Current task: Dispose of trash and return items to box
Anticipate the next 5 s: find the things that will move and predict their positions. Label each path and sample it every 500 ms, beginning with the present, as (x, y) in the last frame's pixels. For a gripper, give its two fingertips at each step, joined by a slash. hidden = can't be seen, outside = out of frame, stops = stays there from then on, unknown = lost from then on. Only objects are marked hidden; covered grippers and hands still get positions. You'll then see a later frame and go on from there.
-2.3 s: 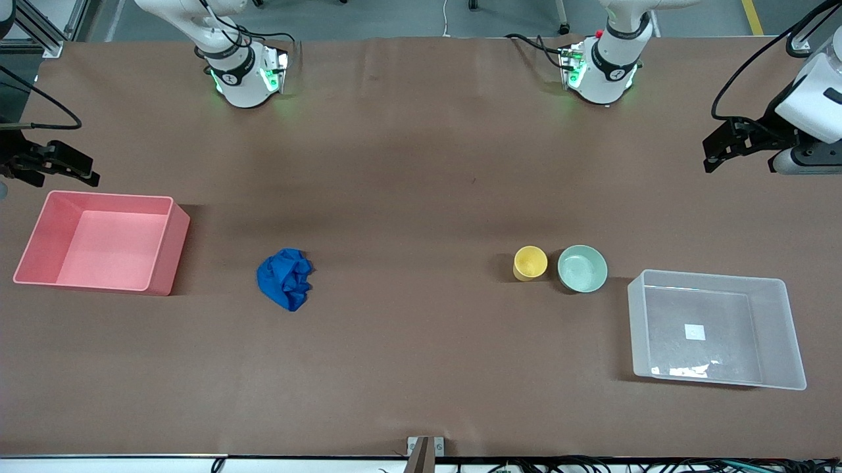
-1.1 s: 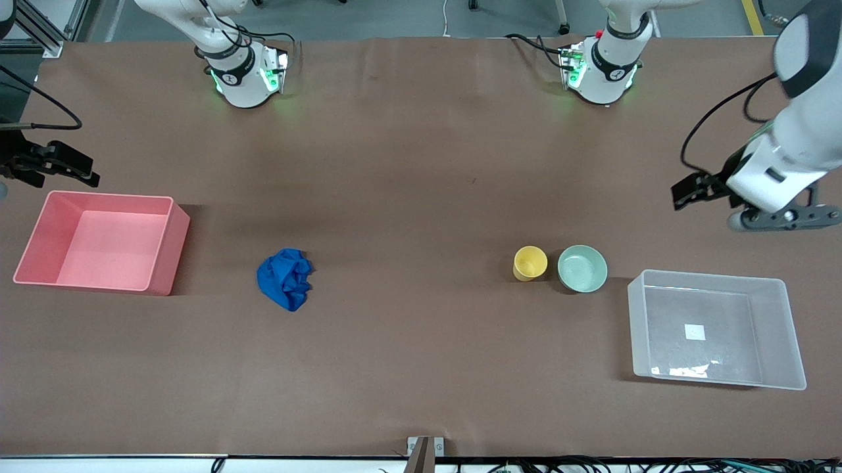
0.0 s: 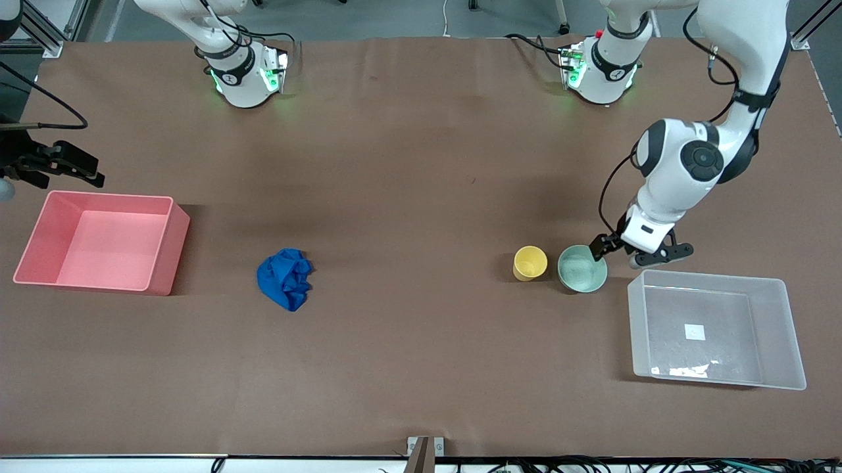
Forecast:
pale green bowl: (581, 268) (581, 268) (587, 274) (620, 290) (674, 304) (699, 312) (685, 312) (676, 313) stops
crumpled blue cloth: (284, 279) (284, 279) (284, 279) (284, 279) (284, 279) (284, 279) (283, 279) (259, 275) (199, 266) (140, 257) (119, 253)
robot's left gripper: (596, 259)/(626, 252) (596, 268)/(612, 263) (601, 271)/(602, 271) (634, 284)/(635, 284) (704, 306)/(705, 306) (731, 320)/(732, 320) (705, 318)/(706, 318) (695, 319)/(703, 320) (689, 316)/(724, 318) (633, 285)/(672, 280) (547, 264)/(584, 252)
robot's right gripper: (49, 183)/(100, 182) (51, 183)/(102, 182) (69, 198)/(118, 197) (154, 260)/(197, 258) (232, 282)/(268, 276) (257, 281)/(290, 275) (275, 276)/(287, 274) (264, 274)/(266, 274) (178, 269)/(180, 269) (109, 258)/(111, 258) (115, 243)/(120, 243)

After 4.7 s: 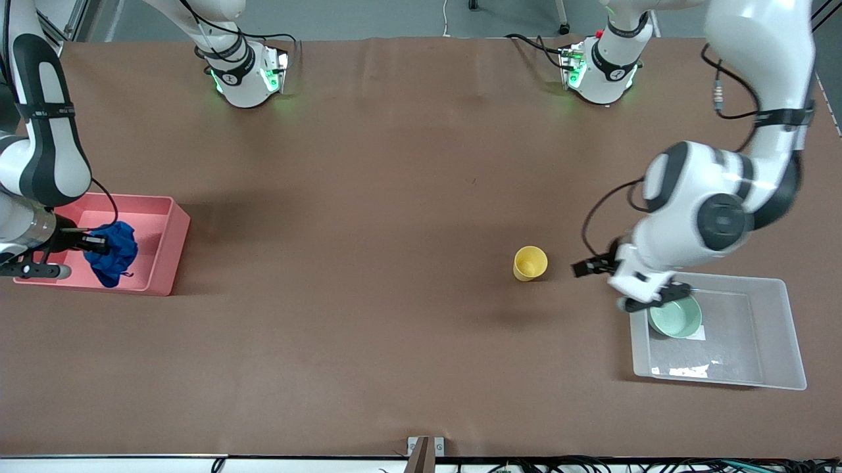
crumpled blue cloth: (111, 252) (128, 254) (142, 256) stops
yellow cup: (529, 263) (529, 263) (529, 264) (537, 273) (612, 283) (683, 292) (682, 298) (681, 305) (680, 311) stops
robot's left gripper: (578, 272)/(617, 261) (540, 266)/(573, 253) (534, 264)/(552, 256) (541, 270)/(542, 270) (610, 284)/(612, 284) (704, 295)/(705, 295) (721, 306)/(722, 306) (700, 312)/(701, 313) (692, 315)/(706, 318) (707, 315)/(749, 320) (733, 284)/(784, 285)
robot's right gripper: (104, 249)/(106, 250) (110, 243)/(127, 244) (60, 253)/(101, 253) (30, 220)/(83, 220) (42, 199)/(99, 197) (34, 186)/(92, 186) (20, 186)/(79, 186) (9, 179)/(68, 179) (31, 188)/(89, 186) stops

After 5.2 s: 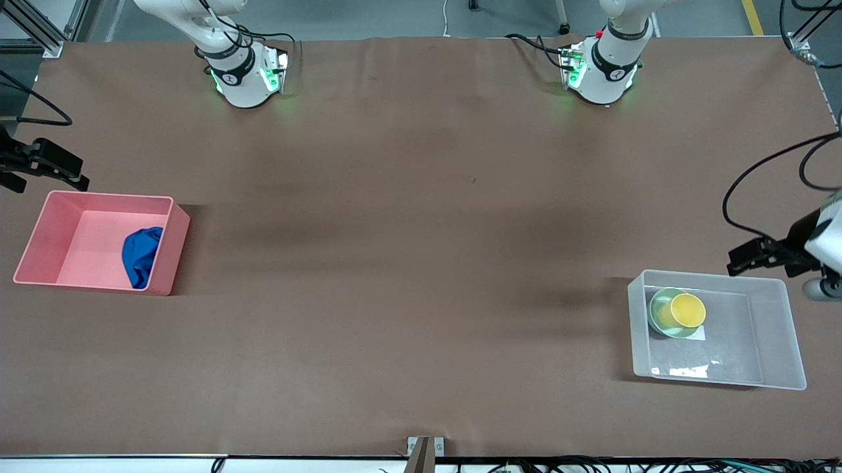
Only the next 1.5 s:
robot's left gripper: (732, 271)/(785, 272) (723, 222)/(786, 226) (709, 185)/(770, 189) (698, 162)/(757, 165)

